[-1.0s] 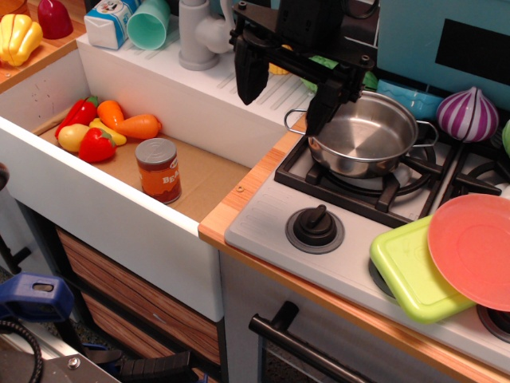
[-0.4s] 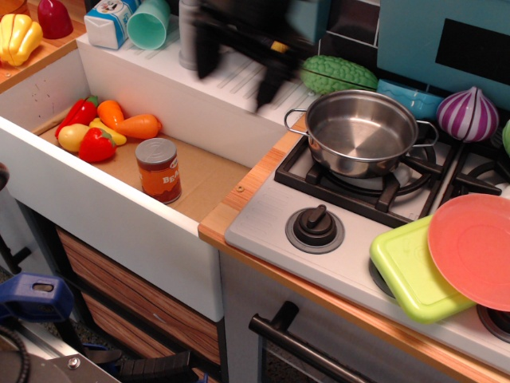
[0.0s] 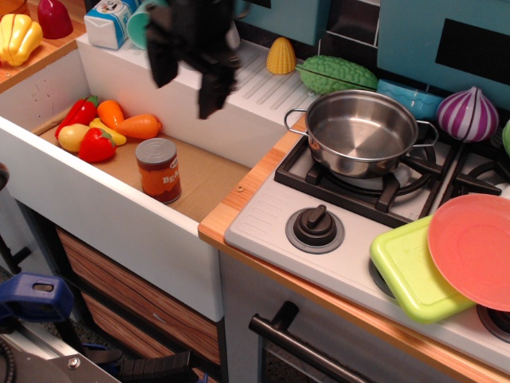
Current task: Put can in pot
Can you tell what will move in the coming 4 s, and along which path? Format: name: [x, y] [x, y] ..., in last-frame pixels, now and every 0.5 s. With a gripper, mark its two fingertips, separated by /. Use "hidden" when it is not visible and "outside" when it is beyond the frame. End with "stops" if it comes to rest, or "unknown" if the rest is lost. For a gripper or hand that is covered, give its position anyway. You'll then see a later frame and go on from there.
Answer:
orange can of beans: [159, 171] [159, 171] [159, 171] [158, 170] [158, 168] [160, 156] [168, 120] [239, 45] [318, 38]
black robot gripper: [160, 87]/[204, 118] [156, 114]/[195, 143] [136, 139]/[174, 166] [128, 146]/[165, 173] [129, 148]/[165, 175] [137, 146]/[173, 170] [147, 104]/[186, 133] [213, 25]/[262, 58] [288, 20]/[347, 53]

